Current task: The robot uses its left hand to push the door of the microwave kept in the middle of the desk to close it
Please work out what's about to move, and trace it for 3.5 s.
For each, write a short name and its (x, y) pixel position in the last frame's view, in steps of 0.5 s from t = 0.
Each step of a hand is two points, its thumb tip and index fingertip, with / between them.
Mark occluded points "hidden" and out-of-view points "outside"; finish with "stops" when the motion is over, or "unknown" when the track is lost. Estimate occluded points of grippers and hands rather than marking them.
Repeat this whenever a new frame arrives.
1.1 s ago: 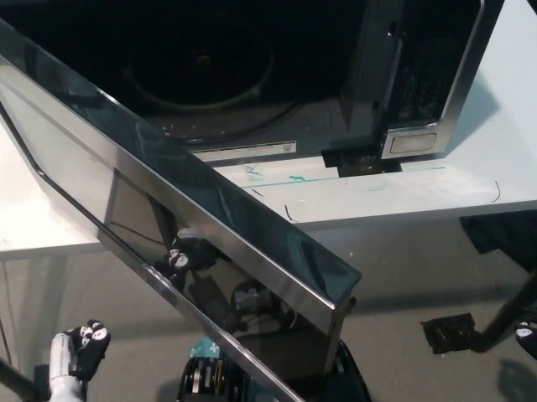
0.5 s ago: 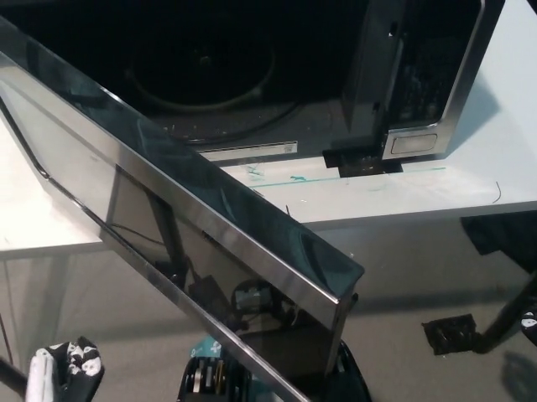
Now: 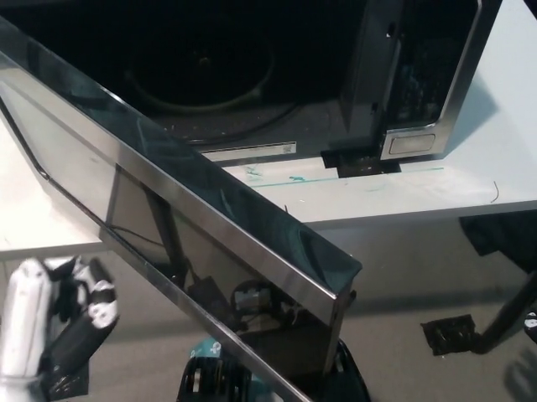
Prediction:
microwave door with black glass and steel trim: (176, 219) (185, 204) (200, 142) (201, 89) stops
left robot hand: (96, 260)/(85, 281) (174, 209)/(160, 224) (216, 143)/(202, 155) (230, 86)/(217, 98) (210, 120)/(199, 134) (161, 218)/(150, 236) (124, 290)/(114, 309) (107, 292)/(100, 312)
right robot hand: (529, 316)/(535, 317) (530, 318)/(535, 321) (532, 320)/(535, 324) (531, 324)/(535, 326) (528, 327)/(535, 325) (525, 325)/(533, 322) (524, 320)/(533, 318) (525, 317)/(534, 316)

